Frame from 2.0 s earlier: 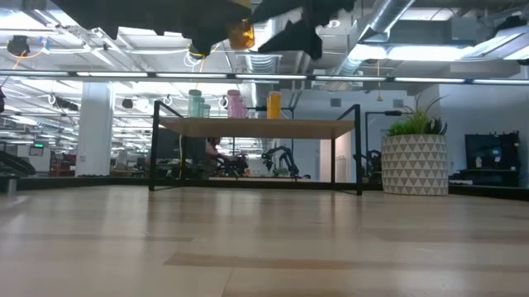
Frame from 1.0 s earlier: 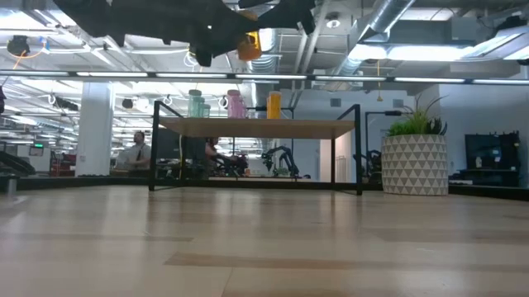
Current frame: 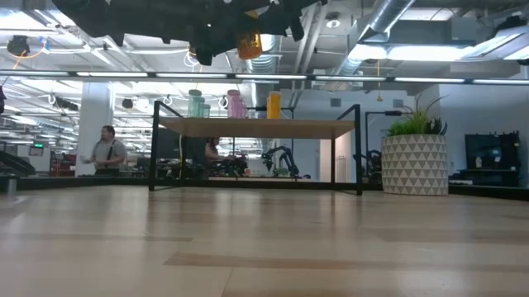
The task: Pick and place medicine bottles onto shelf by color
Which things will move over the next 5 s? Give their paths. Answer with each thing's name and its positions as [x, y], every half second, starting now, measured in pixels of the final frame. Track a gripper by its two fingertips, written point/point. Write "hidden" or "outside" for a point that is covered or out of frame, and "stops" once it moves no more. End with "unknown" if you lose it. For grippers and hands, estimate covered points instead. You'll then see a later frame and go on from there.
orange medicine bottle with white cap: [248, 36] [249, 36] [263, 38] [278, 39] [294, 39] [303, 70] [312, 101] [306, 109] [304, 115] stops
robot's left gripper: [256, 35]/[259, 25] [256, 35]/[259, 24] [255, 39]/[259, 24] [244, 33]/[248, 15] [238, 30]/[242, 11] [238, 14]/outside [212, 7]/outside [210, 14]/outside [210, 16]/[212, 1] [211, 15]/outside [212, 23]/[208, 5]
robot's right gripper: [228, 17]/[243, 36] [230, 20]/[241, 34] [232, 18]/[244, 33] [249, 23]/[260, 36] [276, 25]/[286, 36] [305, 52]/[315, 61] [300, 85]/[310, 93] [290, 101]/[301, 108] [291, 100]/[303, 107] [297, 84]/[311, 94] [319, 23]/[329, 41]

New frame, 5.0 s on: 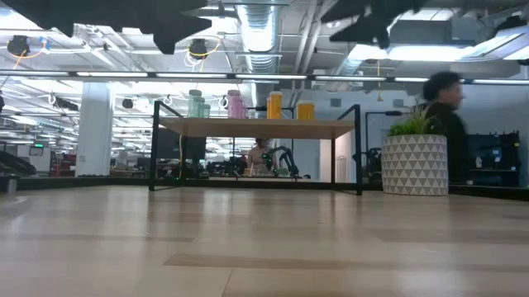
robot's left gripper: [212, 23]/[208, 5] [191, 25]/[178, 7] [110, 73]/[87, 47] outside outside outside outside outside outside outside outside
robot's right gripper: [319, 23]/[329, 41] [322, 23]/[332, 40] [313, 46]/[326, 60] [314, 38]/[326, 54] [314, 38]/[326, 54] [316, 26]/[327, 46] [311, 7]/[321, 30] [310, 3]/[320, 28] outside outside outside

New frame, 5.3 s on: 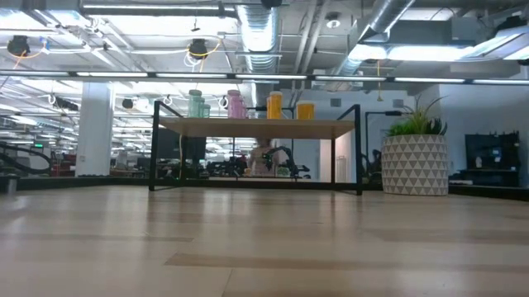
orange medicine bottle with white cap: hidden hidden hidden hidden hidden hidden hidden [248, 8] [299, 36] [317, 65] [315, 87]
robot's left gripper: outside outside outside outside outside outside [151, 34]/[127, 35] [240, 26]/[221, 7] [287, 58]/[276, 37] [292, 86]/[285, 73] [290, 104]/[287, 91]
robot's right gripper: outside outside outside outside outside outside [253, 86]/[254, 101] outside/[354, 15] [387, 13]/[376, 50] [372, 36]/[360, 69] [376, 21]/[355, 64]

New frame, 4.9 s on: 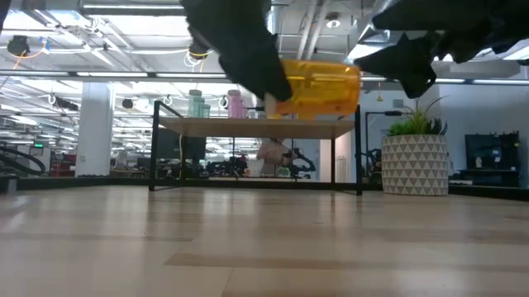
orange medicine bottle with white cap: [312, 88] [324, 81] [330, 78] [326, 79] hidden hidden hidden hidden hidden hidden hidden
robot's left gripper: [286, 110]/[283, 98] [304, 98]/[306, 85] [305, 98]/[306, 85] [303, 90]/[306, 77] outside outside outside outside outside outside outside
robot's right gripper: [375, 27]/[357, 68] [369, 33]/[347, 75] [335, 67]/[323, 101] [331, 70]/[324, 90] [328, 24]/[318, 56] outside outside outside outside outside outside

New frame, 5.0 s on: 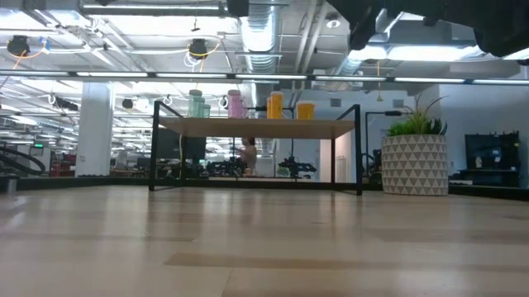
orange medicine bottle with white cap: hidden [293, 6] [261, 58] [252, 139] [262, 175] stops
robot's left gripper: outside outside [270, 56]/[278, 43] [261, 136]/[268, 133] [273, 167]/[282, 166] [252, 153]/[260, 152] [203, 86]/[206, 78] [175, 14]/outside [179, 19]/outside [180, 24]/outside [180, 25]/outside
robot's right gripper: outside outside/[302, 19] outside/[301, 41] [305, 5]/[298, 46] [305, 12]/[299, 52] [309, 13]/[300, 53] [296, 43]/[289, 74] [277, 55]/[278, 81] [265, 65]/[269, 89] [246, 26]/[250, 55] [246, 29]/[250, 57]

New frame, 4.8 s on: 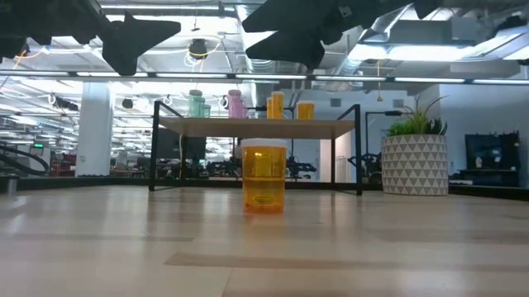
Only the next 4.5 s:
orange medicine bottle with white cap: [264, 176] [264, 176] [264, 176] [264, 176] [264, 176] [264, 176] [264, 176] [263, 176] [270, 138] [301, 75]
robot's left gripper: [180, 25]/outside [180, 25]/outside [180, 28]/outside [180, 32]/outside [180, 33]/outside stops
robot's right gripper: [246, 29]/[249, 56] [246, 30]/[251, 59] [255, 45]/[261, 72] [269, 118]/[274, 136] [264, 135]/[271, 155] [264, 143]/[269, 158] [266, 153]/[270, 165] [266, 155]/[269, 164] [264, 135]/[268, 146] [303, 40]/[304, 54]

